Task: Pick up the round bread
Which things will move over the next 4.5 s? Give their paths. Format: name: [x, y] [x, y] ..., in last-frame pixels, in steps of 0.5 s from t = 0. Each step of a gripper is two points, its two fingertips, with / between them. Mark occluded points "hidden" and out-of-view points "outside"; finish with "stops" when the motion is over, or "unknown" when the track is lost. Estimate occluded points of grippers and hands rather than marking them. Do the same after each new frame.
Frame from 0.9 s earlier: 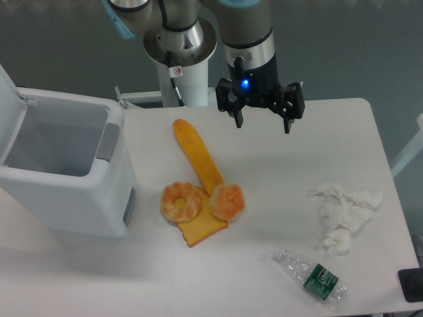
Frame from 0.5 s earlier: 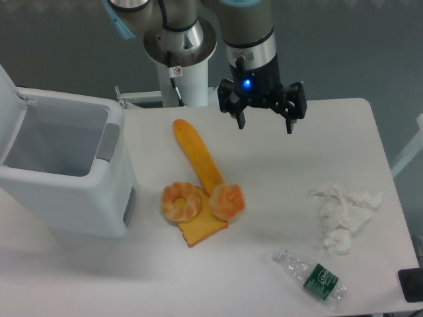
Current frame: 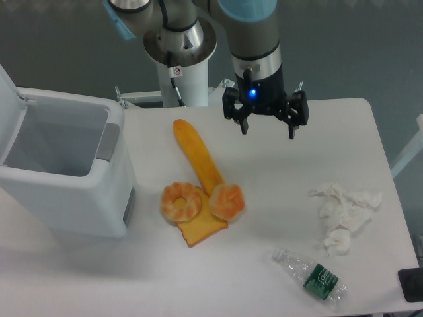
round knotted bread roll: [227, 201] [227, 201] [227, 201] [227, 201] [227, 201] [227, 201] [227, 201] [227, 201] [227, 202] [240, 204]
gripper: [291, 137]/[249, 132] [279, 149]/[240, 142] [271, 168]/[234, 159] [256, 186]/[221, 174] [250, 203]/[217, 189] [245, 199]/[213, 186] [243, 199]/[211, 186] [238, 200]/[213, 189] [225, 195]/[225, 195] [238, 202]/[238, 202]

